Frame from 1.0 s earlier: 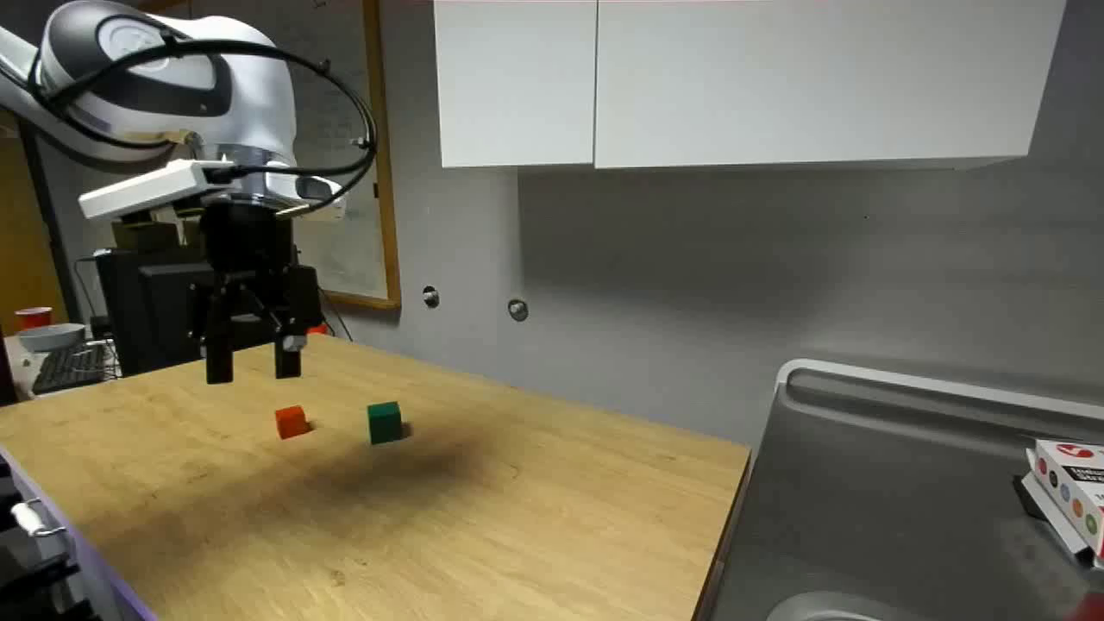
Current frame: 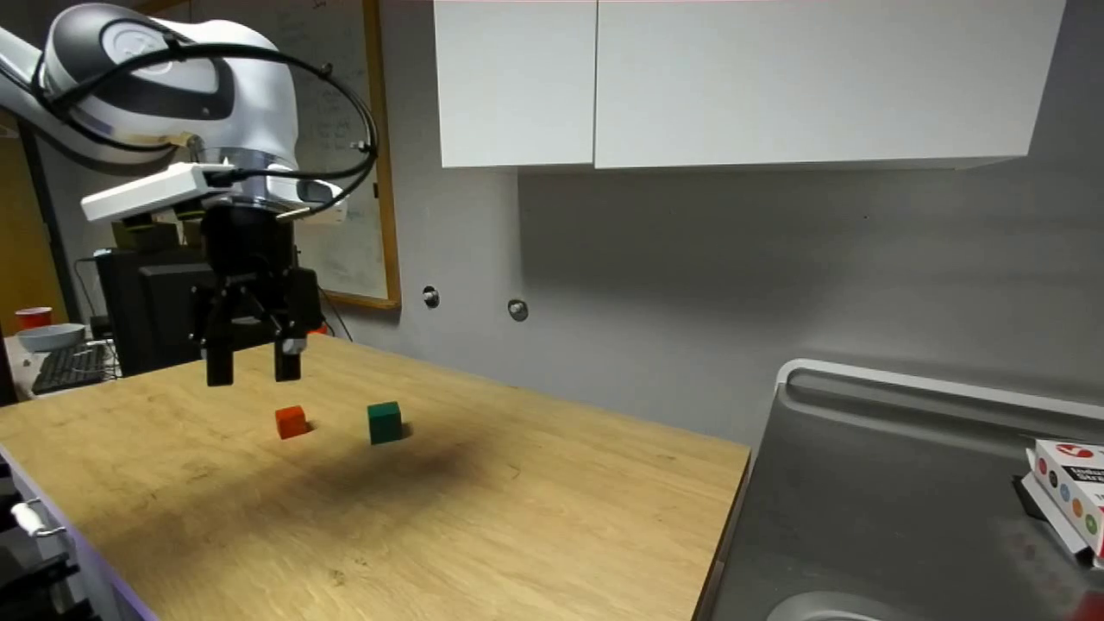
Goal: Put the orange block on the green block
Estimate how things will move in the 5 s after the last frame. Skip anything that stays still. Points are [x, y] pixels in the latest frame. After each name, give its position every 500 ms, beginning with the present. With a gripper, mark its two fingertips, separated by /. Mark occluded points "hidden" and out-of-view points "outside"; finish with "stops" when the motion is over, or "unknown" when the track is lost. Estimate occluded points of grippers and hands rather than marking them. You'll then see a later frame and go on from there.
orange block: [292, 421] [292, 421] [292, 421] [292, 421] [292, 421] [291, 421] [285, 419] [289, 420] [296, 421] [321, 376] [363, 361]
gripper: [286, 384]/[221, 389] [305, 378]/[246, 382] [323, 373]/[275, 372] [324, 389]/[288, 382] [319, 404]/[285, 396] [308, 425]/[276, 414] [302, 417]/[274, 407] [299, 430]/[286, 425] [305, 430]/[292, 424] [332, 384]/[318, 380] [377, 364]/[363, 360]

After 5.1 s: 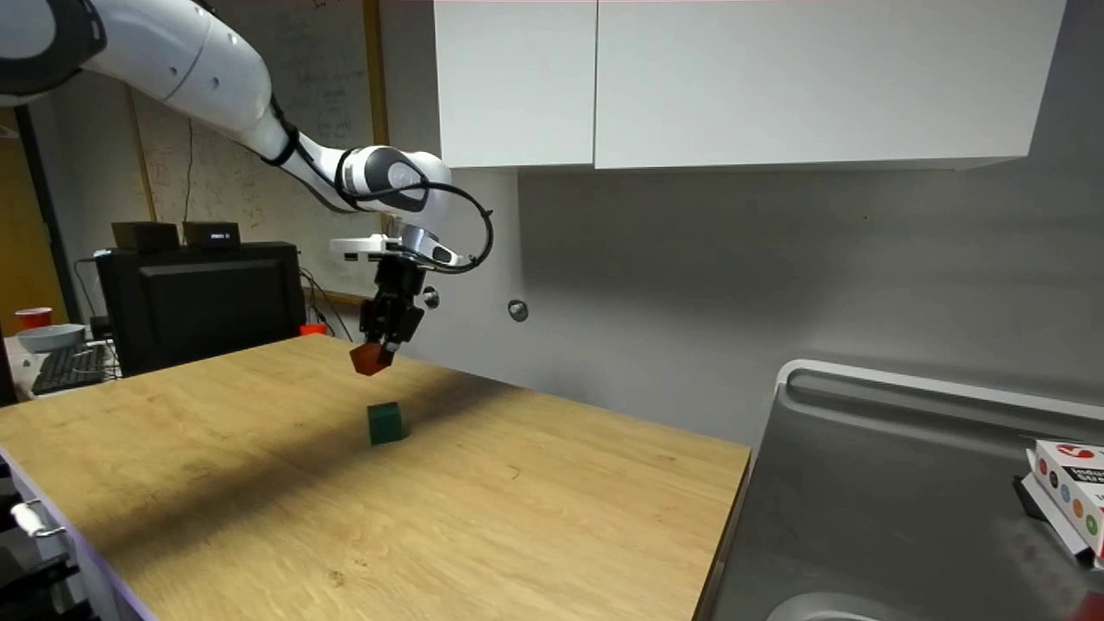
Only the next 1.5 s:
orange block: [369, 359] [373, 371] [377, 383] [380, 392]
gripper: [383, 364]/[368, 361] [404, 371]/[389, 366] [395, 388]/[380, 382] [393, 405]/[378, 398]

